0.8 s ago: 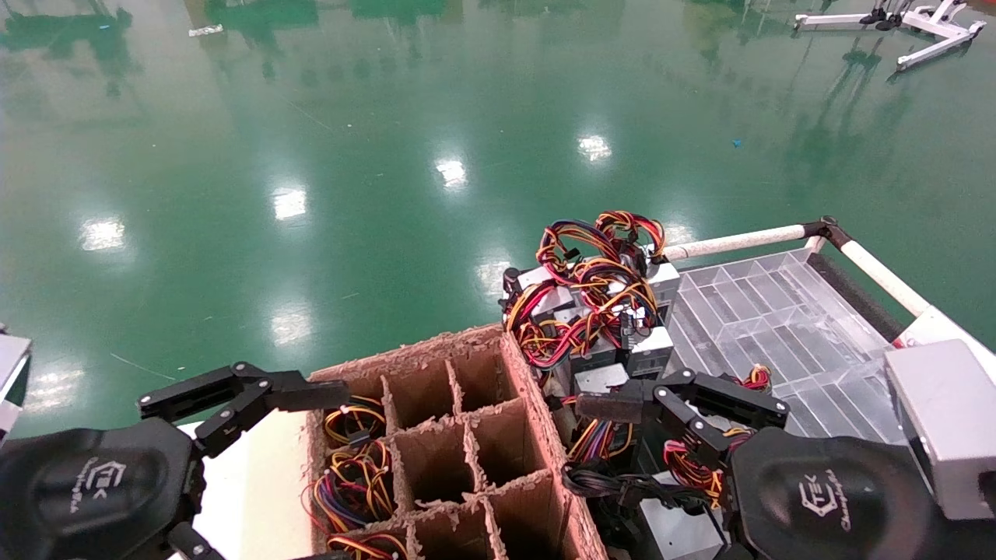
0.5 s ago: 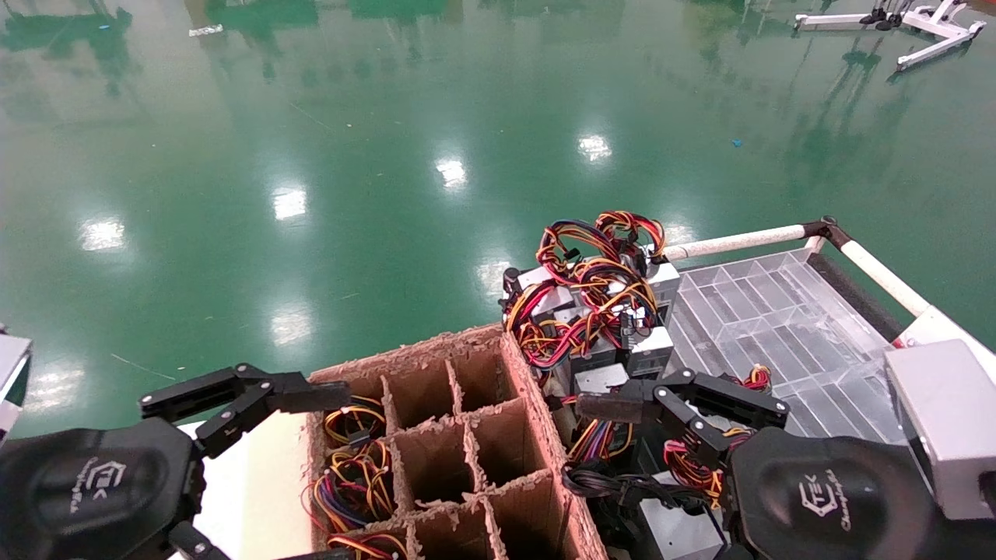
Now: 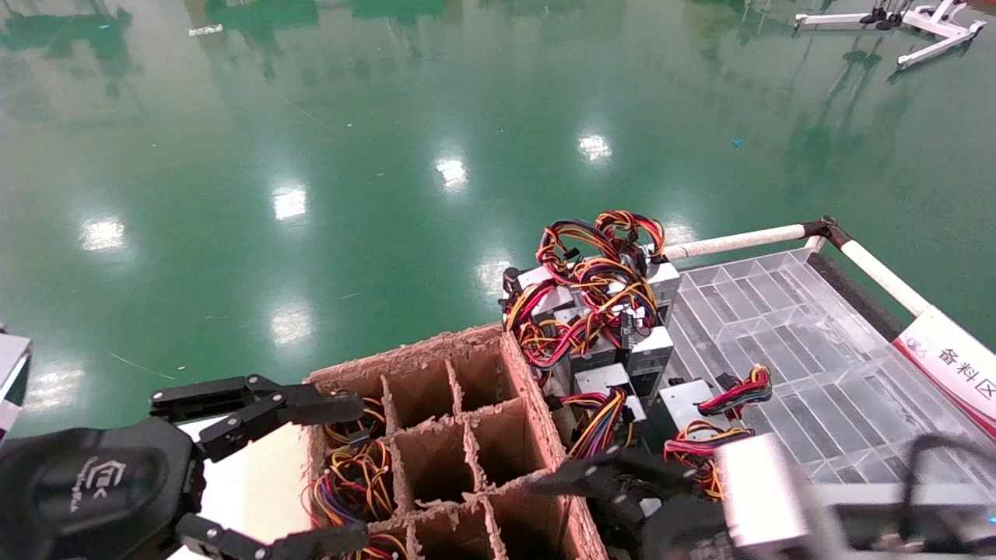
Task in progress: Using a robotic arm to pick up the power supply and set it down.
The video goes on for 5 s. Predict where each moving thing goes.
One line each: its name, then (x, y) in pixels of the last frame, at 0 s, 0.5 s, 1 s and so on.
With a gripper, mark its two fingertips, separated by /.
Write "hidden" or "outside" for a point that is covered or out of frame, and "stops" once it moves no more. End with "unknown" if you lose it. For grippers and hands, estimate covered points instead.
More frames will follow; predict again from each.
grey power supply with coloured cables: (370, 555) (370, 555) (370, 555) (370, 555) (370, 555) (369, 546) (388, 485) (479, 311) (644, 174) (722, 206) (724, 253)
robot's left gripper: (354, 537)/(357, 397) (372, 494)/(372, 424) (377, 467)/(377, 446) (377, 461)/(377, 451) (375, 478)/(375, 436) (363, 519)/(365, 407) (346, 549)/(352, 390) (341, 557)/(348, 387) stops
robot's right gripper: outside/(535, 504) outside/(446, 550) outside/(385, 557) outside/(376, 554) outside outside (393, 457)/(396, 451) (503, 243)/(506, 238) (665, 65)/(669, 60) (754, 90)/(757, 85) (731, 173)/(733, 168)

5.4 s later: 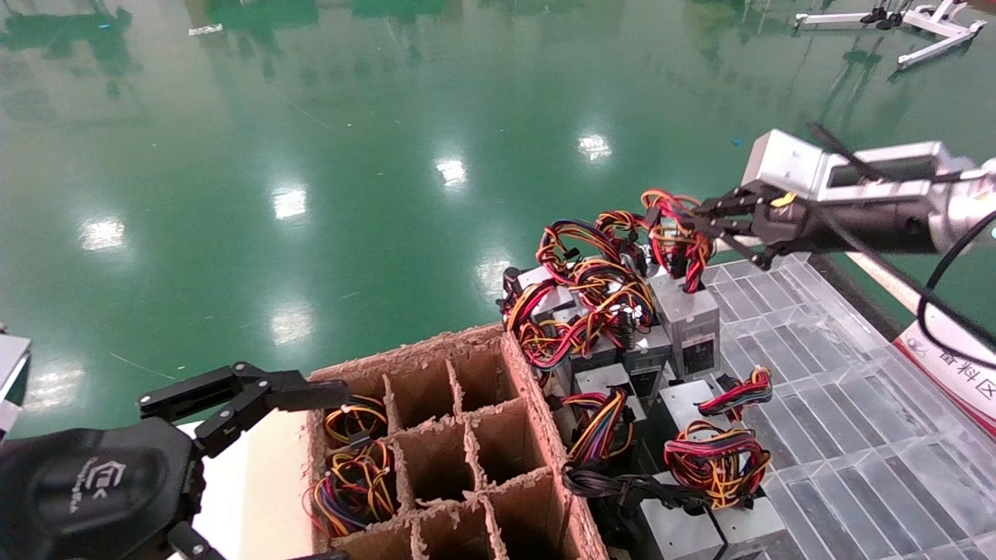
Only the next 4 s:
grey power supply with coloured cables: (685, 297) (691, 306) (691, 300) (695, 298) (714, 316) (721, 330) (700, 325) (693, 333) (686, 339)
robot's right gripper: (702, 217)/(703, 213) (715, 239)/(717, 235) (721, 210)/(724, 208) (731, 229)/(734, 228) (776, 272)/(779, 270) (771, 282)/(774, 280) (755, 282)/(760, 278) (758, 259)/(776, 246) (741, 252)/(777, 220)

